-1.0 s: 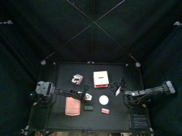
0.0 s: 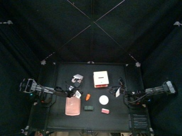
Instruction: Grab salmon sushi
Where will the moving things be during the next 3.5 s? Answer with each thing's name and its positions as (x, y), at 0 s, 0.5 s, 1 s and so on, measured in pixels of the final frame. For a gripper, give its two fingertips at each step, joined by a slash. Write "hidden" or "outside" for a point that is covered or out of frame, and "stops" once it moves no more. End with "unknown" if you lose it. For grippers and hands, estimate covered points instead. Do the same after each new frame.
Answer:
robot's left gripper: (80, 89)/(84, 93) (78, 88)/(81, 94) (78, 93)/(79, 99) (78, 96)/(78, 102) stops
robot's right gripper: (108, 90)/(110, 88) (105, 103)/(107, 100) (107, 107)/(110, 103) (105, 112)/(108, 108) (104, 114)/(106, 109) (105, 115)/(107, 109) (104, 116)/(106, 111) (104, 115)/(106, 111)

